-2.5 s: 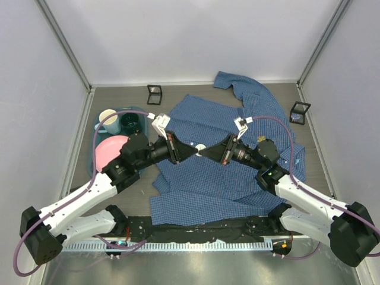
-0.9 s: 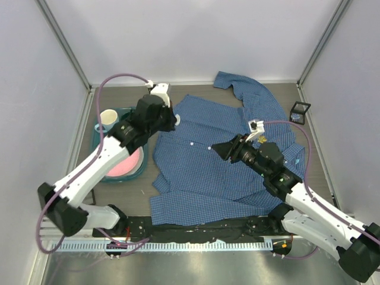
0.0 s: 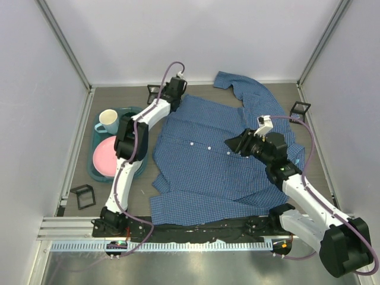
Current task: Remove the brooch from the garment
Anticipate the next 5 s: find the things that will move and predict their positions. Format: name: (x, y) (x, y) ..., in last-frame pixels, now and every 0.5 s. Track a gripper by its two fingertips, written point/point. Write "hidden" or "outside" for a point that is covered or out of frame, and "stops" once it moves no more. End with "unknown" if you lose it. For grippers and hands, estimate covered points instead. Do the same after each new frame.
robot's left gripper: (156, 97)/(156, 97) (151, 93)/(152, 94) (153, 95)/(153, 95) (153, 96)/(153, 97) (153, 93)/(153, 94) (153, 95)/(154, 96) (150, 92)/(159, 100) (160, 97)/(176, 107) (239, 121)/(248, 124) (250, 129)/(254, 128) (243, 117)/(246, 115)
robot's right gripper: (226, 141)/(232, 141) (225, 140)/(230, 141) (224, 139)/(229, 140) (222, 137)/(226, 138) (221, 137)/(225, 139) (221, 137)/(225, 138) (220, 137)/(224, 139) (227, 137)/(231, 138) (262, 142)/(267, 145) (272, 138)/(274, 141) (271, 141)/(273, 143)

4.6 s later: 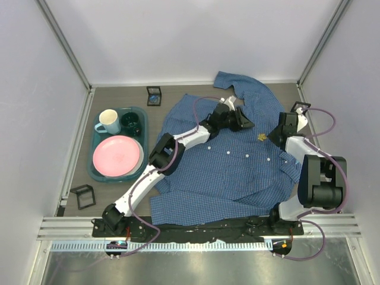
robot's left gripper: (249, 126)/(253, 124) (242, 118)/(245, 115) (237, 113)/(241, 110) (236, 114)/(243, 109) (265, 126)/(268, 128) (250, 131)/(254, 131) (251, 130)/(255, 131) (251, 130)/(255, 131) (251, 130)/(255, 131) (247, 131)/(253, 132) (245, 131)/(250, 132)
robot's right gripper: (272, 137)/(274, 139) (270, 142)/(273, 144) (269, 141)/(274, 146) (263, 133)/(269, 138) (266, 128)/(269, 132) (265, 128)/(267, 130) (262, 130)/(265, 133) (262, 129)/(265, 134) (259, 128)/(261, 131) (259, 129)/(261, 131) (256, 124)/(260, 126)

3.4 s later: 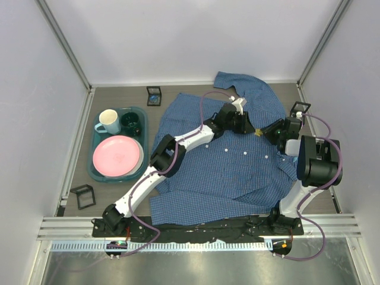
robot's left gripper: (251, 130)/(255, 131) (251, 130)/(255, 131) (248, 131)/(254, 132) (246, 131)/(251, 133) (243, 130)/(249, 131) (243, 131)/(250, 132) (243, 131)/(250, 132) (243, 131)/(250, 132) (244, 131)/(250, 131) (242, 123)/(247, 125) (236, 127)/(240, 127)
robot's right gripper: (262, 130)/(266, 134) (260, 128)/(262, 131) (259, 129)/(260, 131) (259, 126)/(263, 129) (254, 129)/(258, 130) (253, 130)/(260, 132) (253, 131)/(261, 133) (253, 131)/(261, 133) (250, 133)/(257, 135) (251, 130)/(255, 131) (251, 130)/(255, 130)

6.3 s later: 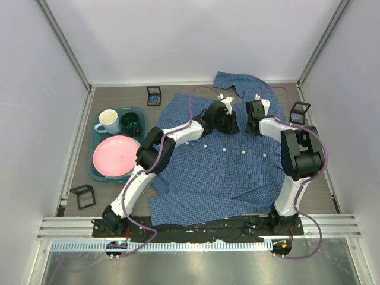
robot's left gripper: (233, 129)/(239, 130) (233, 129)/(239, 130) (233, 129)/(239, 130) (234, 129)/(241, 130) (242, 127)/(248, 128) stops
robot's right gripper: (252, 132)/(258, 133) (252, 132)/(258, 133) (254, 132)/(258, 133) (259, 134)/(263, 135) (263, 132)/(264, 133) (262, 127)/(262, 128) (264, 131)/(269, 134) (260, 132)/(265, 134) stops

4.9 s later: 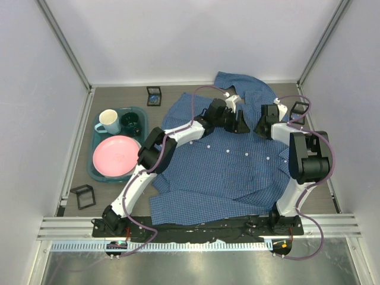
robot's left gripper: (243, 129)/(250, 130) (243, 129)/(250, 130) (243, 129)/(250, 130) (243, 129)/(250, 130) (243, 128)/(250, 130) (250, 123)/(256, 123) (250, 128)/(255, 125) stops
robot's right gripper: (259, 131)/(266, 135) (258, 132)/(265, 135) (259, 134)/(265, 136) (257, 132)/(263, 134) (258, 132)/(262, 134) (259, 134)/(262, 137) (258, 132)/(260, 135) (260, 134)/(262, 136) (266, 124)/(268, 125) (261, 131)/(265, 133) (257, 130)/(264, 133)

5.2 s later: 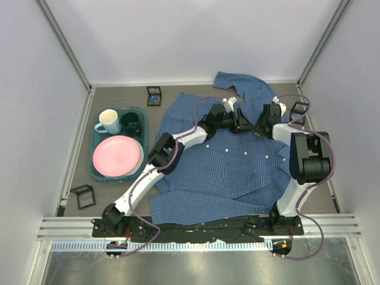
gold leaf brooch: (258, 132) (257, 131) (256, 130) (255, 129) (252, 128) stops
robot's left gripper: (251, 130)/(255, 128) (248, 128)/(254, 125) (246, 126)/(252, 122) (245, 124)/(250, 121) (244, 124)/(249, 121) (249, 125)/(253, 123) (242, 129)/(247, 129) (243, 127)/(249, 129) (250, 127)/(252, 127) (248, 130)/(250, 131) (246, 130)/(252, 130)
robot's right gripper: (256, 130)/(263, 133) (253, 128)/(261, 131) (252, 127)/(260, 130) (251, 126)/(260, 130) (251, 126)/(257, 129) (254, 129)/(257, 131) (253, 128)/(255, 131) (254, 130)/(257, 133) (255, 129)/(258, 133) (254, 127)/(256, 131) (252, 123)/(254, 126)

